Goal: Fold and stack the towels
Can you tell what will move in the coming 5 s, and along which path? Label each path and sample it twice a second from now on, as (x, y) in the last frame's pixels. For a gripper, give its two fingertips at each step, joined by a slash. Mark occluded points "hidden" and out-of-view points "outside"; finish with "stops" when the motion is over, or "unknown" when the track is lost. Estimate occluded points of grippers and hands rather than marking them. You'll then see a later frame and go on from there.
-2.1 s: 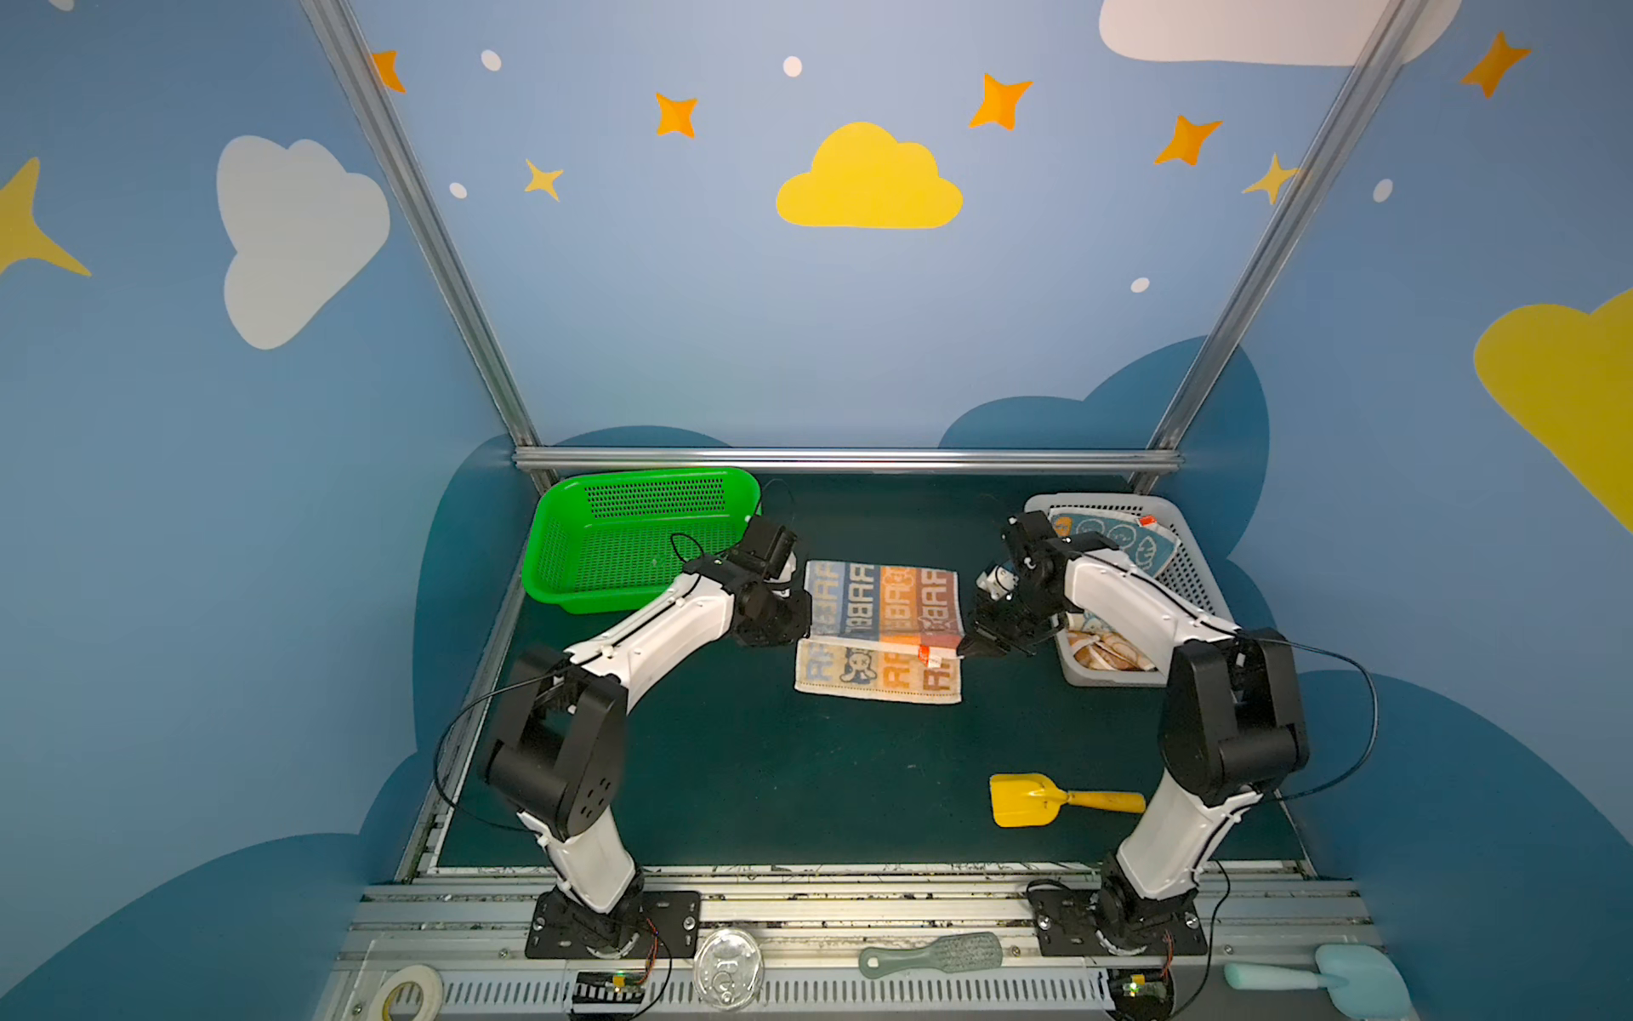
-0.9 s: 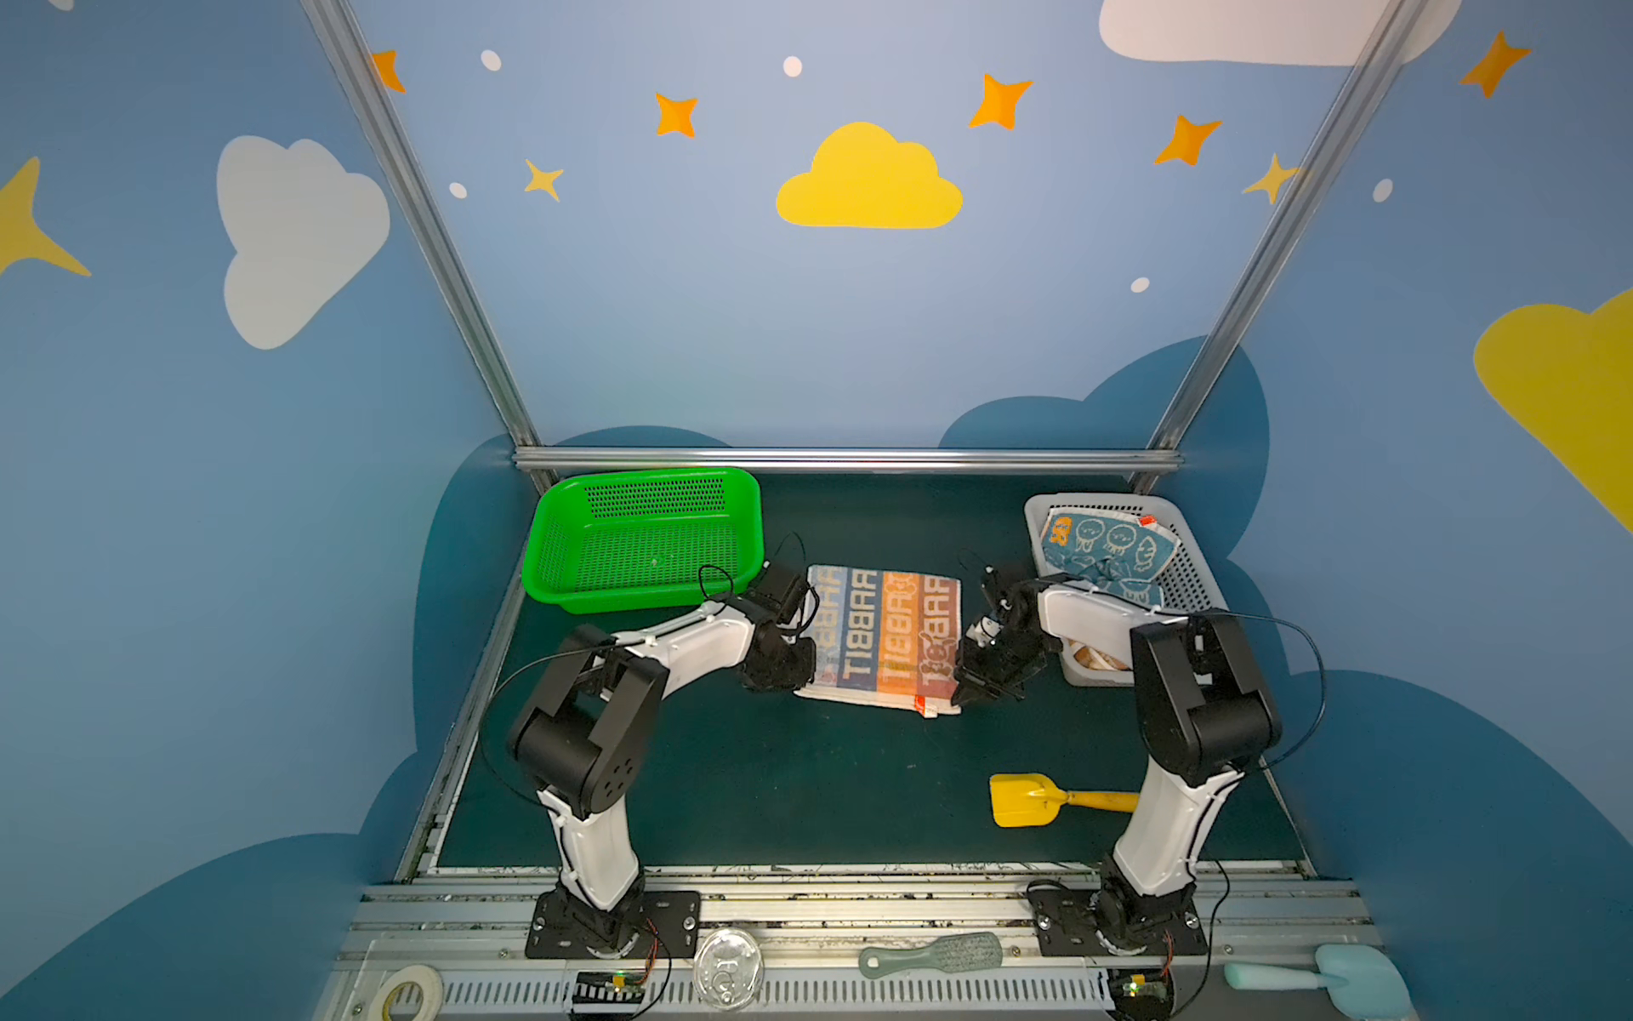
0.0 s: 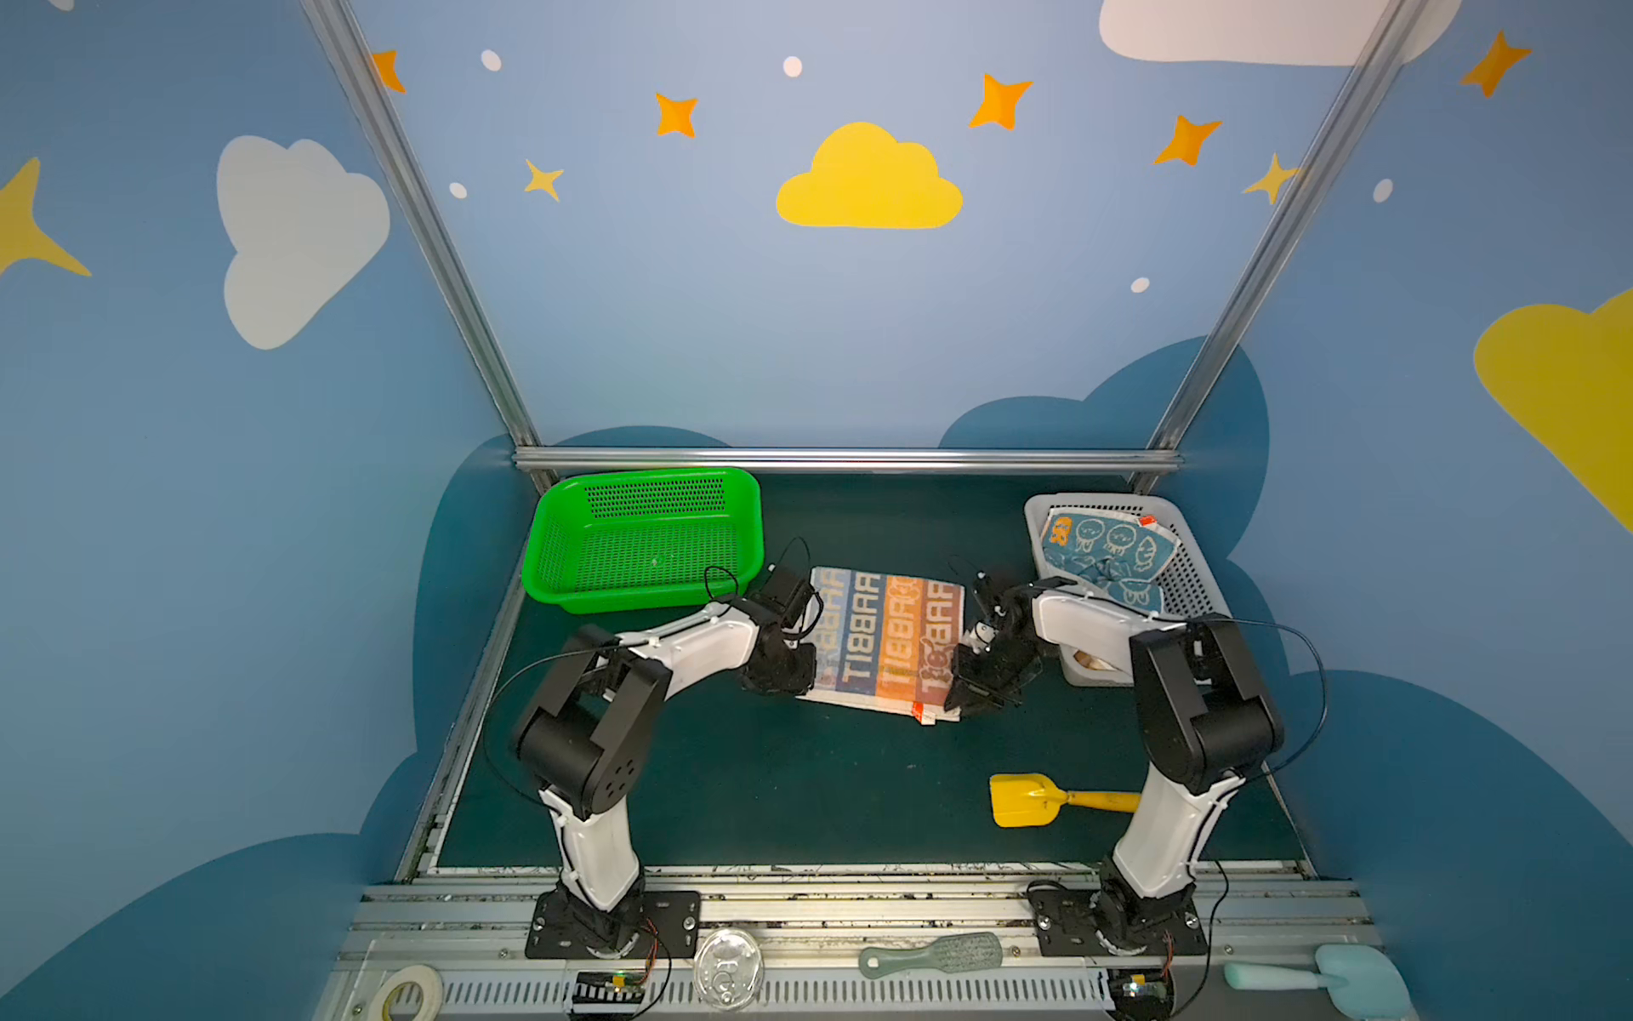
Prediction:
robot's left gripper: (792, 688)/(805, 688) (783, 631)/(841, 629) (814, 661)/(865, 650) (820, 691)/(872, 680) (818, 600)/(869, 584) (829, 608)/(877, 592) (815, 594)/(861, 578) (803, 595)/(850, 581) (797, 593)/(843, 582) (814, 584)/(862, 576) (844, 595)/(892, 588)
robot's right gripper: (946, 708)/(958, 713) (933, 658)/(979, 679) (907, 633)/(944, 662) (906, 658)/(944, 686) (917, 593)/(956, 620) (910, 557)/(942, 588) (895, 559)/(926, 589) (898, 565)/(929, 594) (915, 569)/(949, 595) (928, 563)/(964, 587) (933, 578)/(970, 601)

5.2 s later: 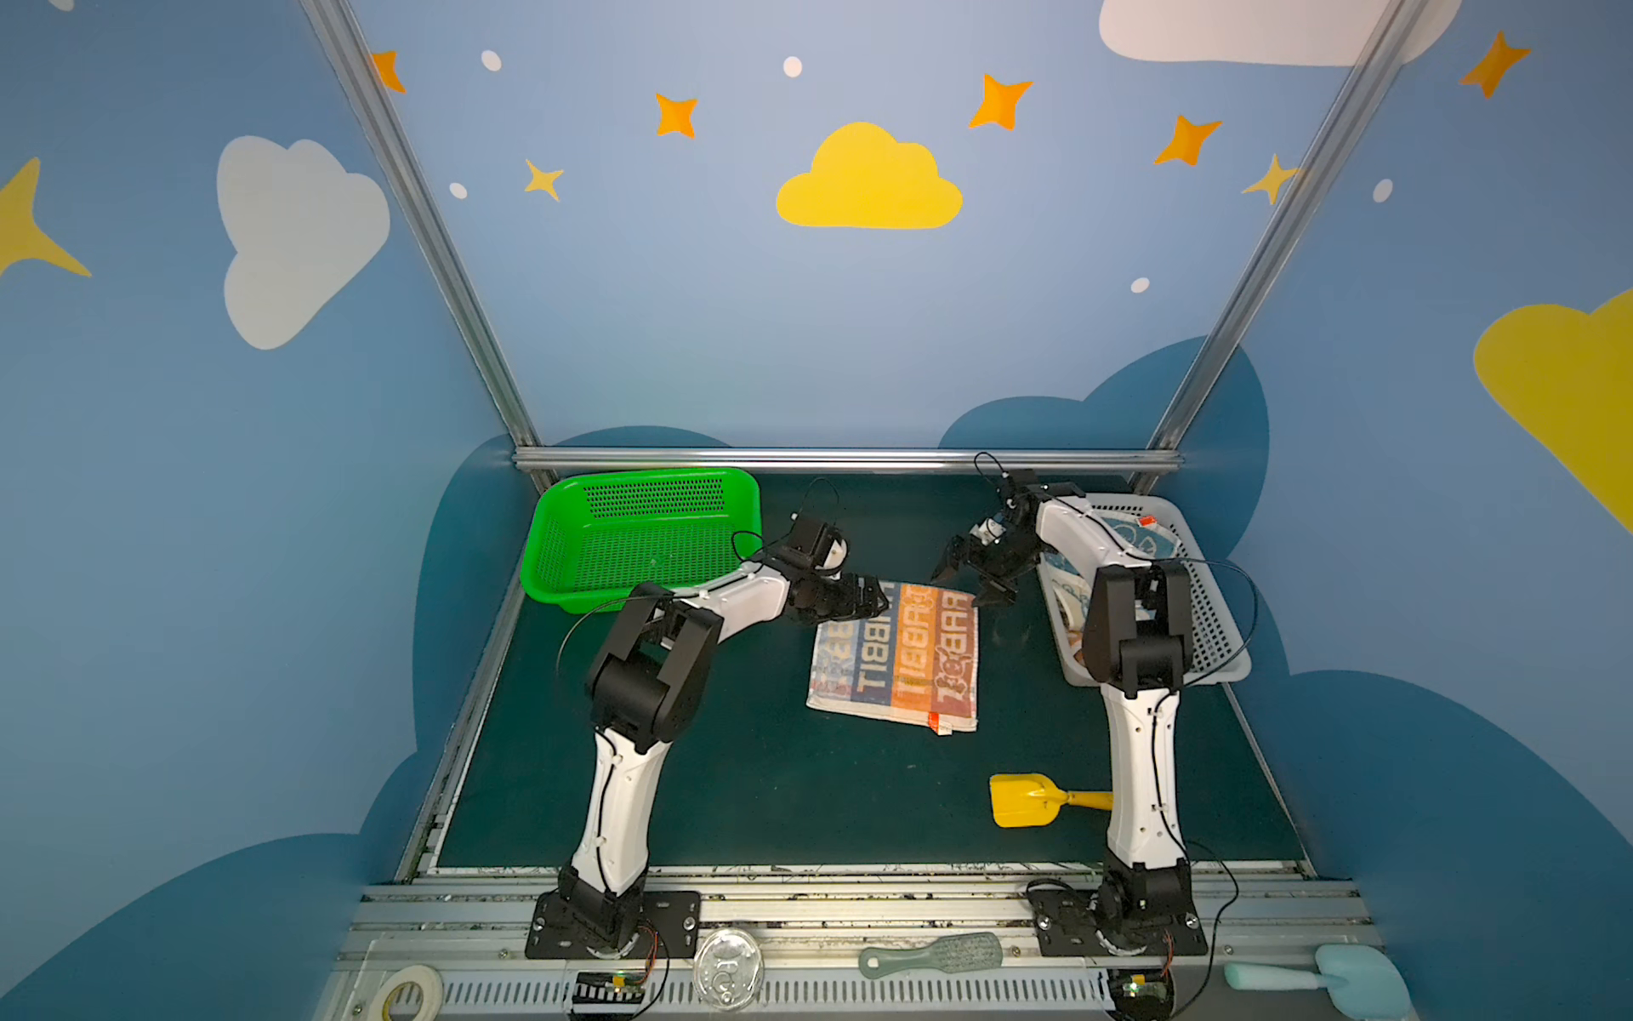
robot's left gripper: (839, 613)/(886, 606) (821, 639)/(871, 632) (807, 597)/(858, 590) (794, 604)/(844, 595) (792, 603)/(841, 597) (800, 595)/(840, 594) (768, 593)/(808, 591) (797, 598)/(825, 599) (804, 603)/(821, 604) stops
robot's right gripper: (932, 580)/(969, 603) (915, 598)/(954, 619) (943, 594)/(982, 608) (944, 607)/(968, 613) stops

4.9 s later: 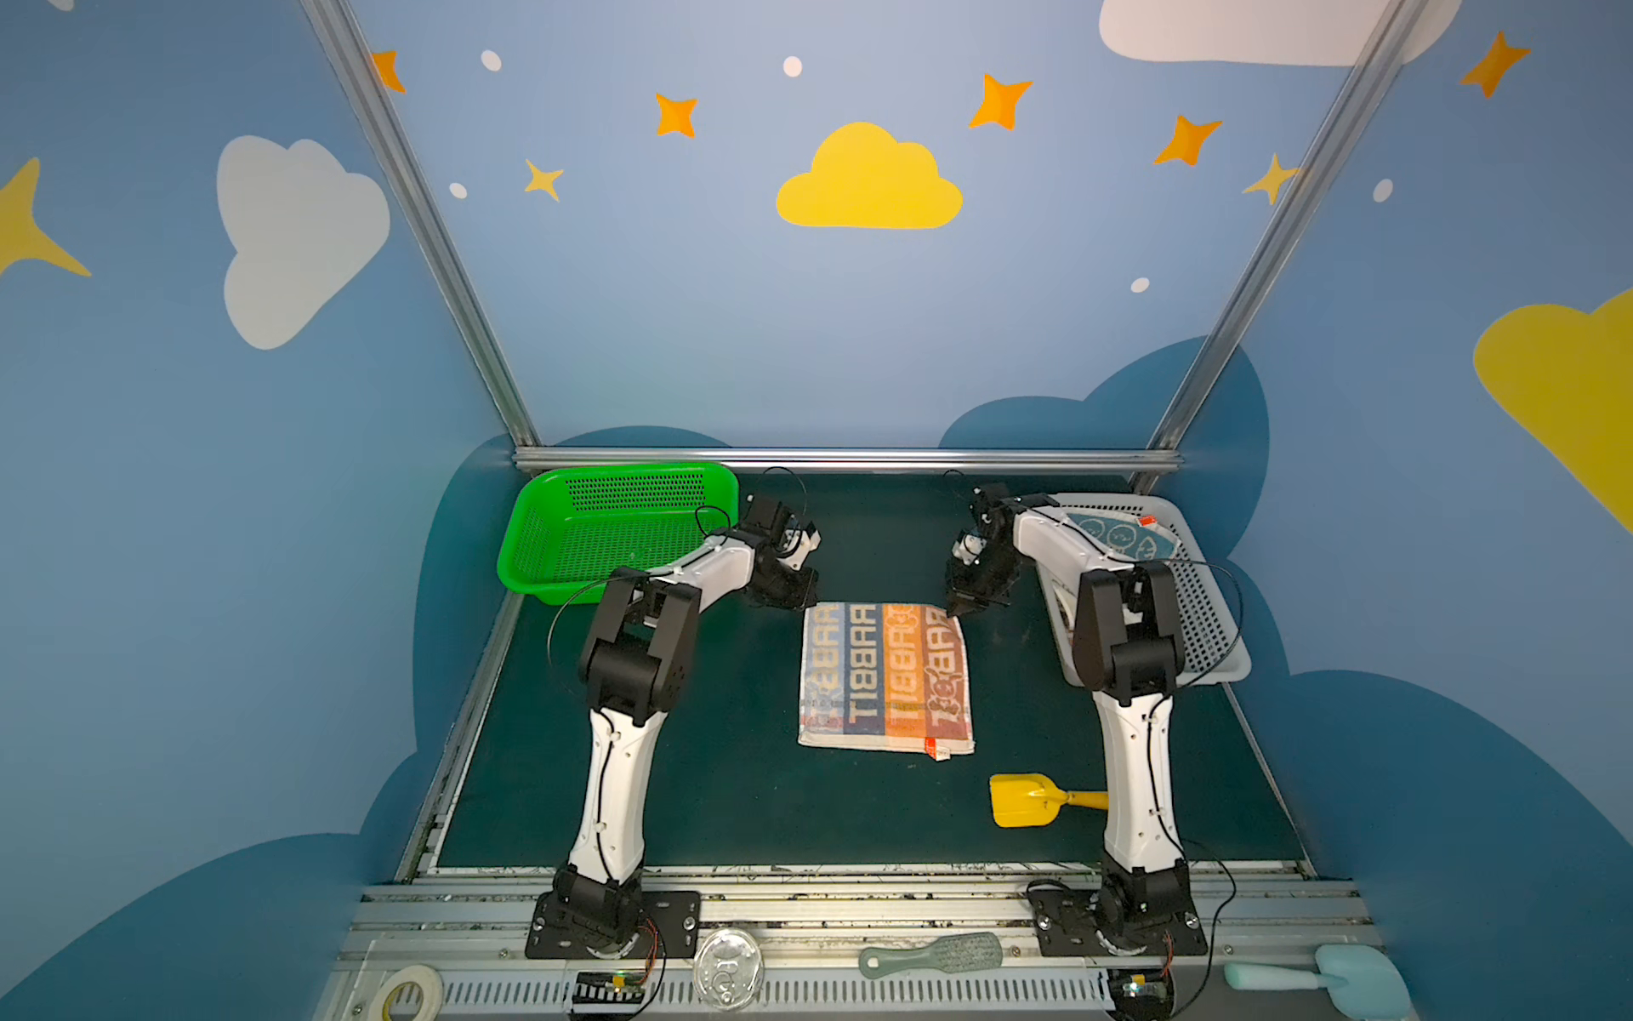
robot's left gripper: (814, 602)/(816, 602) (813, 601)/(813, 601) (808, 594)/(808, 594) (803, 596)/(804, 596) (814, 650)/(814, 650) (812, 675)/(812, 675) (798, 628)/(798, 628) (792, 656)/(793, 656) (793, 662)/(793, 662) stops
robot's right gripper: (948, 614)/(948, 614) (950, 612)/(950, 612) (955, 587)/(955, 587) (961, 610)/(961, 610) (972, 666)/(973, 666) (961, 693)/(961, 693) (954, 650)/(954, 650) (960, 677)/(960, 677) (958, 685)/(958, 685) (958, 697)/(959, 697) (950, 699)/(967, 707)

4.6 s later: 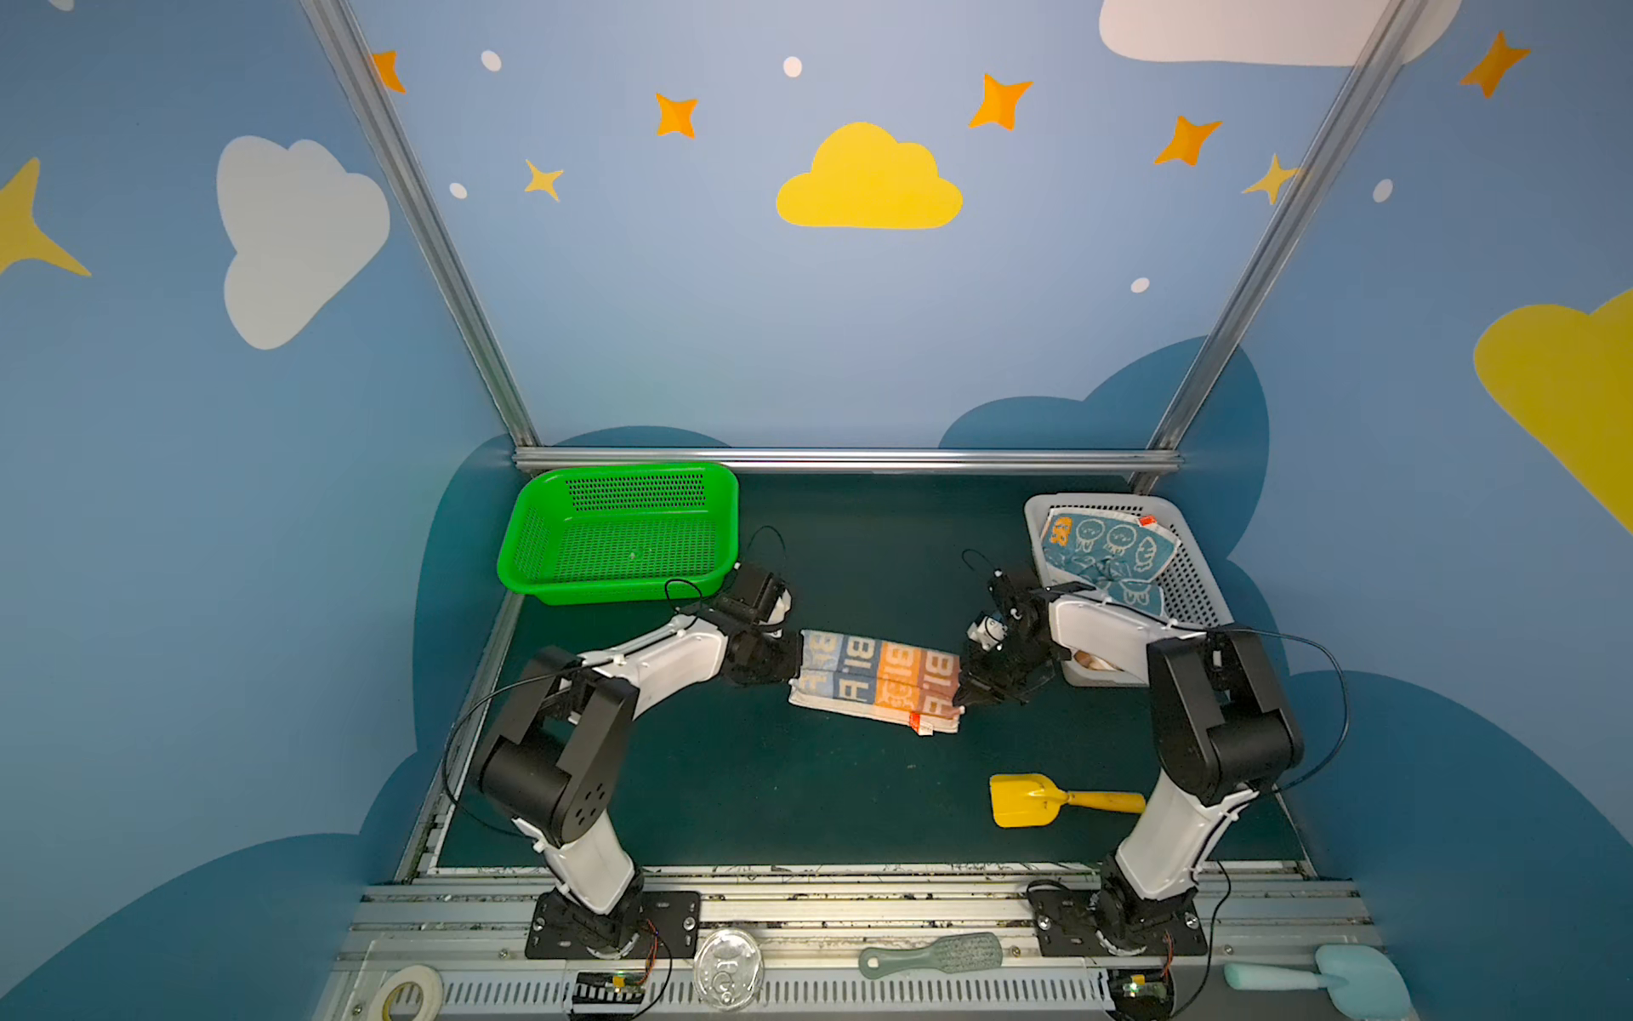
striped lettered towel: (878, 682) (878, 682) (878, 682) (878, 682) (880, 684) (880, 684) (880, 684) (876, 680) (879, 679) (870, 669) (823, 602)
robot's left gripper: (794, 668)/(794, 668) (788, 667)/(807, 666) (808, 645)/(858, 635) (815, 685)/(862, 668) (814, 688)/(860, 671) (800, 648)/(851, 639) (790, 683)/(839, 676) (798, 679)/(836, 674) (813, 678)/(815, 678) (803, 665)/(804, 665) (772, 573)/(773, 573)
robot's right gripper: (957, 702)/(957, 702) (947, 696)/(971, 707) (929, 662)/(969, 688) (911, 675)/(945, 706) (913, 693)/(949, 723) (938, 668)/(982, 691) (923, 695)/(969, 717) (905, 685)/(950, 709) (902, 683)/(946, 708) (896, 680)/(938, 703) (878, 630)/(920, 648)

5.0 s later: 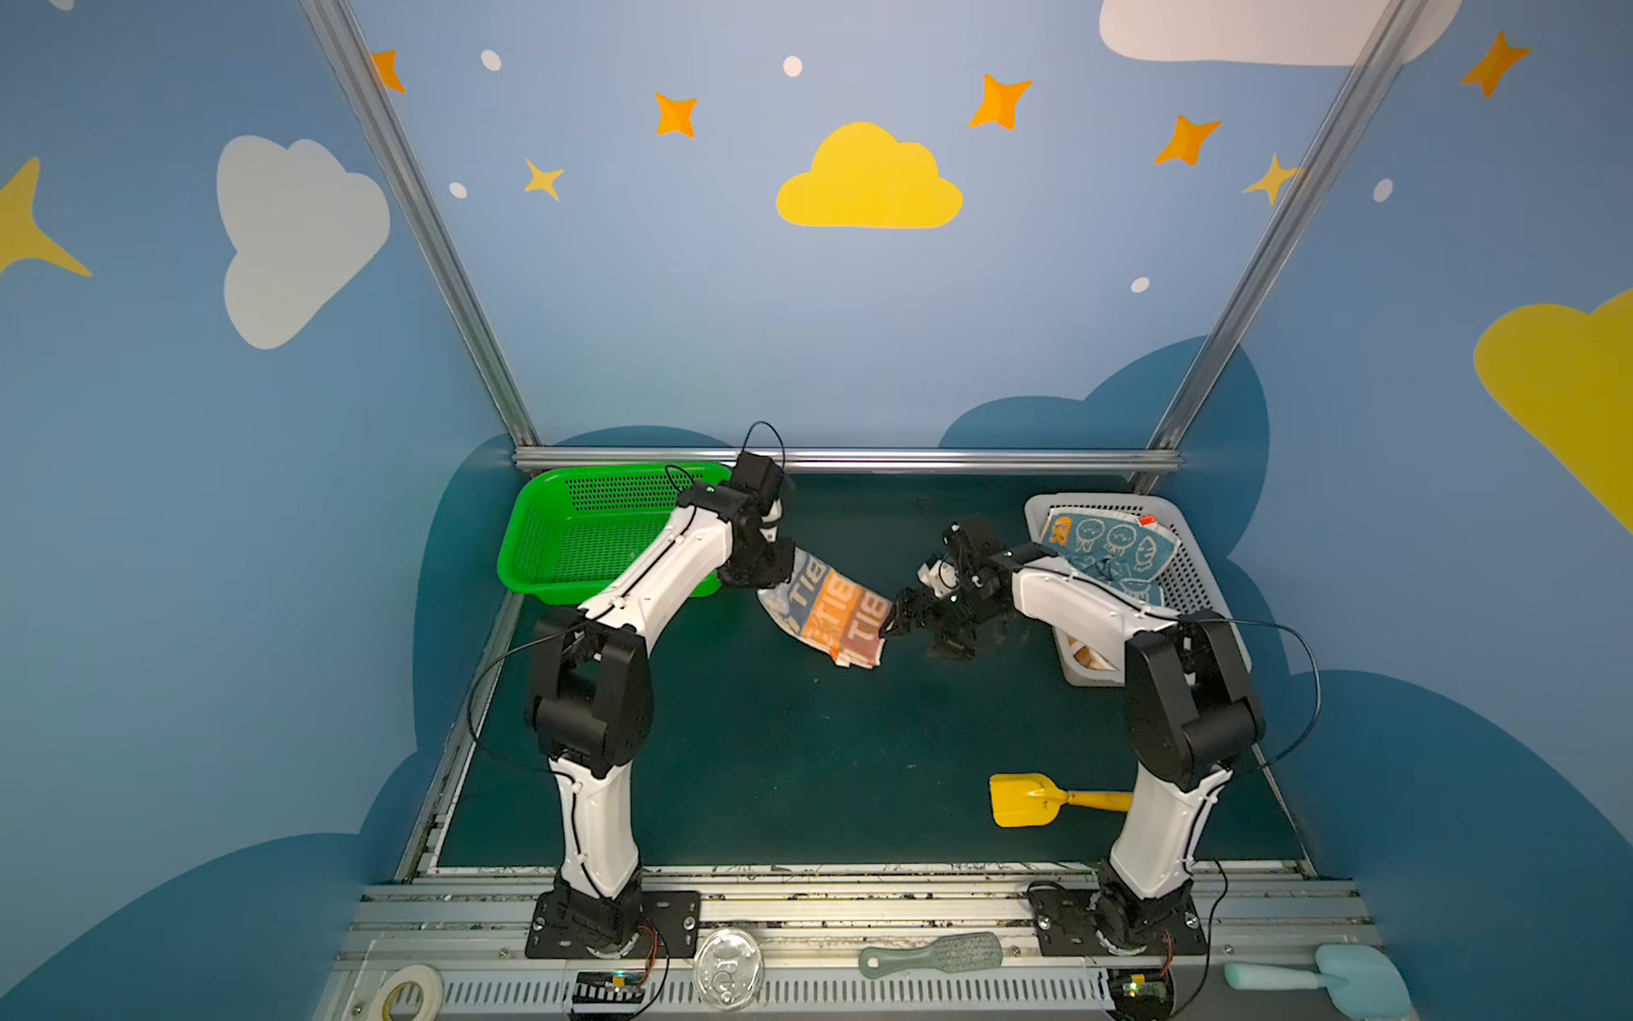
striped lettered towel: (827, 607) (766, 528) (723, 519) (697, 517) (669, 535) (653, 545) (645, 546) stops
robot's left gripper: (774, 581)/(774, 581) (728, 499)/(729, 499) (658, 496)/(659, 496) (633, 530)/(633, 530) (604, 532)/(605, 532) (588, 537)/(588, 538) (577, 541)/(584, 542) (552, 522)/(610, 528) (683, 440)/(743, 465) (871, 469)/(924, 509) (949, 513)/(994, 560)
robot's right gripper: (881, 635)/(922, 654) (847, 574)/(889, 589) (814, 554)/(856, 562) (799, 549)/(841, 552) (789, 544)/(830, 542) (788, 544)/(829, 541) (783, 542)/(823, 538) (794, 527)/(837, 521) (943, 518)/(999, 522) (1096, 587)/(1148, 621) (1078, 601)/(1111, 634)

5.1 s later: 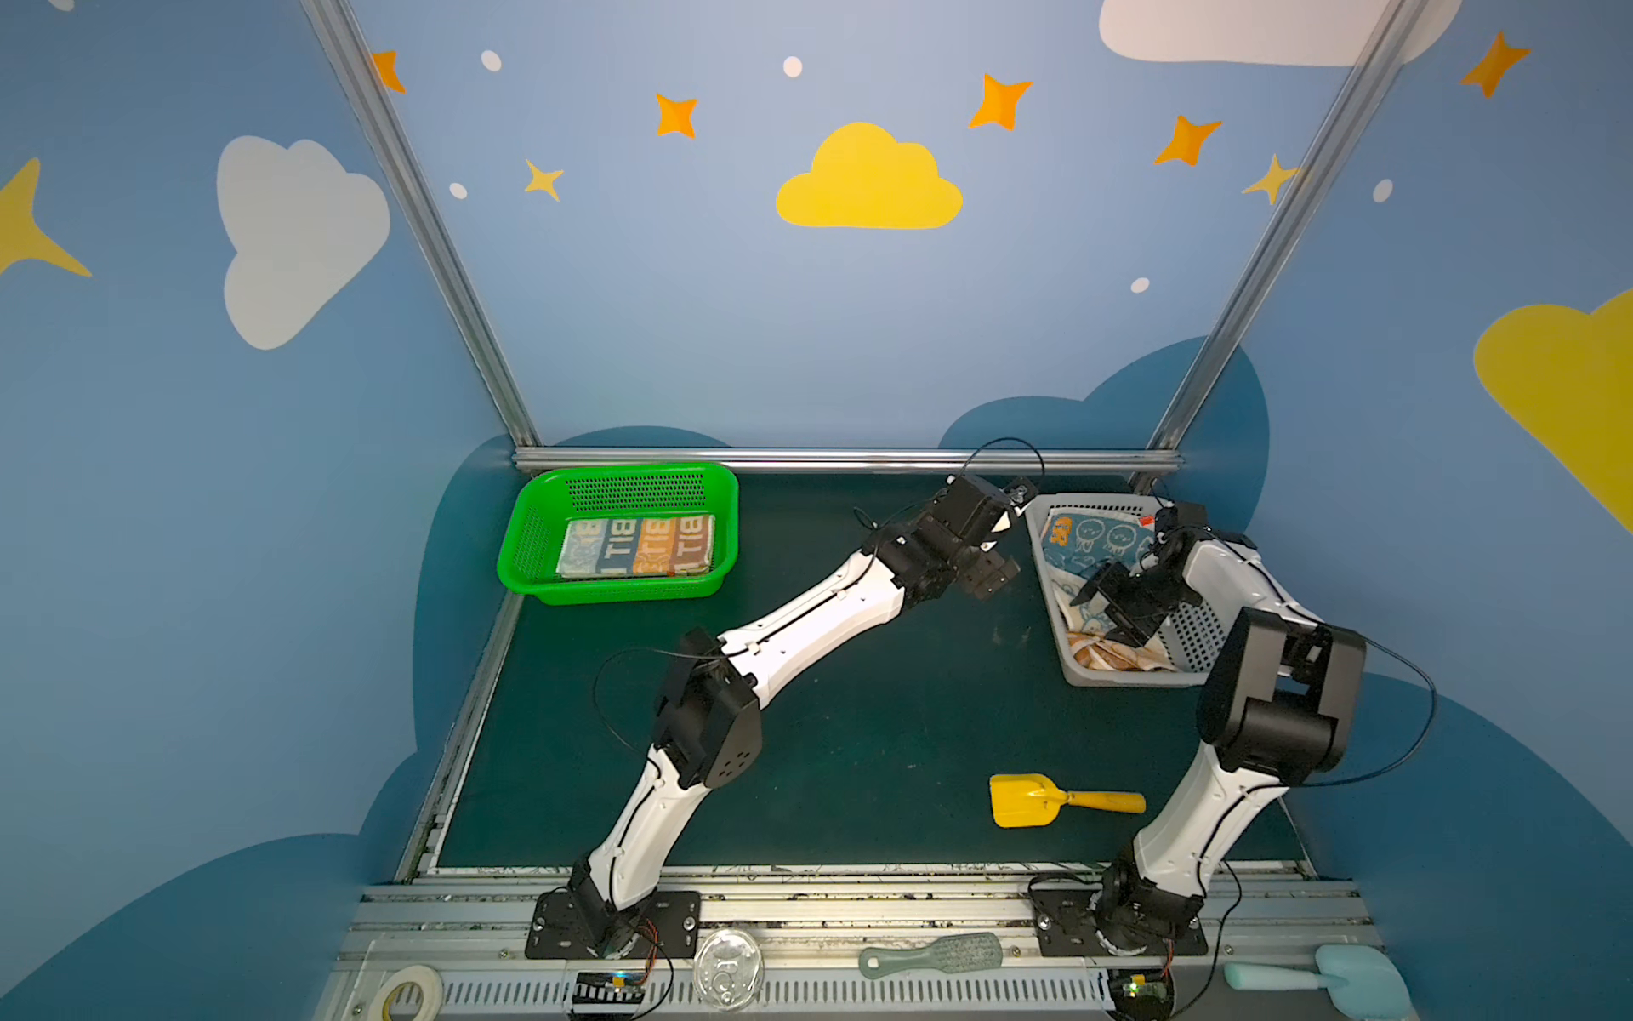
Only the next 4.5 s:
blue and cream patterned towel: (1102, 562) (1100, 562) (1087, 540) (1015, 533) (919, 625) (916, 628) (916, 630) (916, 630) (918, 630) (928, 637)
robot's left gripper: (952, 509)/(998, 556) (949, 514)/(994, 561) (948, 519)/(995, 566) (794, 508)/(860, 535) (718, 568)/(785, 576) (715, 584)/(781, 588) (742, 599)/(803, 600) (746, 602)/(806, 603) (749, 607)/(809, 608) (762, 613)/(820, 614)
robot's right gripper: (1073, 603)/(1102, 633) (1076, 620)/(1077, 620) (1087, 544)/(1087, 544) (937, 492)/(937, 492) (834, 586)/(834, 586) (843, 573)/(886, 583) (878, 587)/(911, 598) (868, 593)/(889, 601) (877, 600)/(877, 601) (912, 604)/(912, 605)

